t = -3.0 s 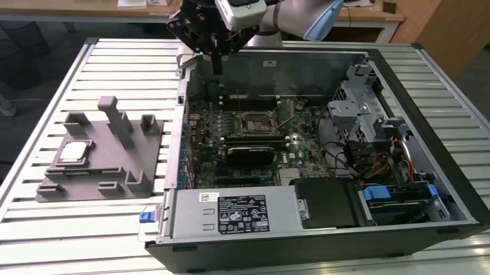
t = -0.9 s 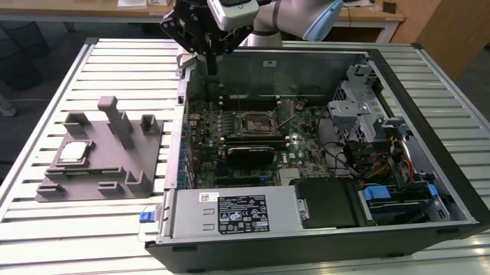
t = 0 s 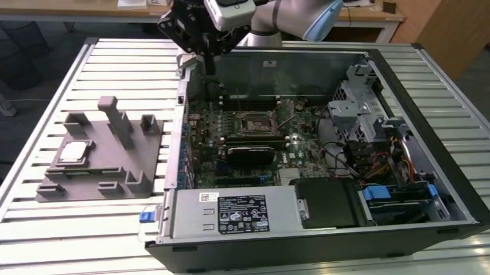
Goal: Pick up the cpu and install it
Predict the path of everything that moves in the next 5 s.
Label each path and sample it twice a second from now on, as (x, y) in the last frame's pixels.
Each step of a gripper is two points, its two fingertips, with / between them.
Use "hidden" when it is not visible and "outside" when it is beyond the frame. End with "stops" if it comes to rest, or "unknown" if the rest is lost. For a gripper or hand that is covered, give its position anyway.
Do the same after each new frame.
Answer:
gripper: (212, 78)/(211, 78) (209, 78)/(209, 78) (204, 78)/(204, 78) (195, 78)/(195, 78) (183, 78)/(183, 78) (173, 78)/(172, 78) (165, 79)/(165, 79) (158, 79)/(157, 79) (150, 79)/(149, 79) (142, 79)/(142, 79) (135, 79)/(135, 79)

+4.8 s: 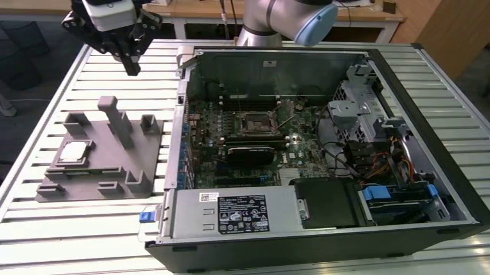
gripper: (138, 79)/(137, 79) (130, 79)/(129, 79) (117, 79)/(117, 79) (107, 80)/(106, 80) (98, 80)/(97, 80) (91, 80)/(90, 80) (84, 80)/(84, 80) (78, 80)/(78, 80) (72, 80)/(71, 80) (63, 81)/(63, 81) (53, 81)/(53, 81)

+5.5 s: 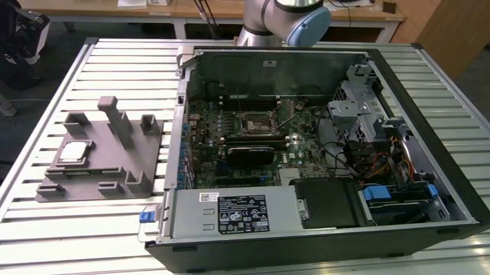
gripper: (44, 81)/(44, 81) (38, 82)/(37, 82) (32, 82)/(31, 82) (29, 82)/(28, 82) (31, 86)/(30, 86) (32, 93)/(32, 93) (36, 99)/(32, 99) (45, 102)/(29, 102) (52, 101)/(27, 101) (54, 102)/(27, 103) (55, 104)/(28, 107)

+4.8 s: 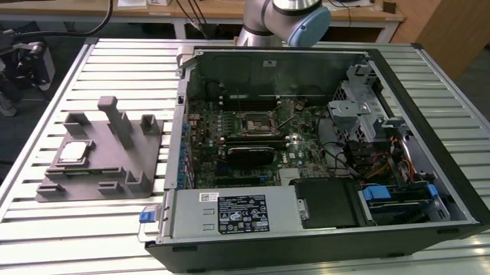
gripper: (55, 103)/(28, 105) (55, 106)/(29, 108) (58, 110)/(31, 111) (59, 113)/(33, 114) (59, 115)/(33, 116) (60, 118)/(35, 119) (64, 122)/(39, 122) (68, 124)/(43, 125) (70, 127)/(45, 129) (73, 130)/(45, 132) (76, 133)/(48, 135)

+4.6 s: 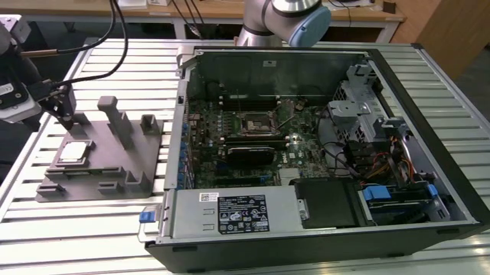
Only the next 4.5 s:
gripper: (74, 131)/(46, 132) (76, 133)/(48, 135) (77, 135)/(50, 137) (79, 137)/(52, 139) (81, 139)/(54, 141) (84, 142)/(54, 143) (86, 144)/(56, 145) (87, 145)/(58, 146) stops

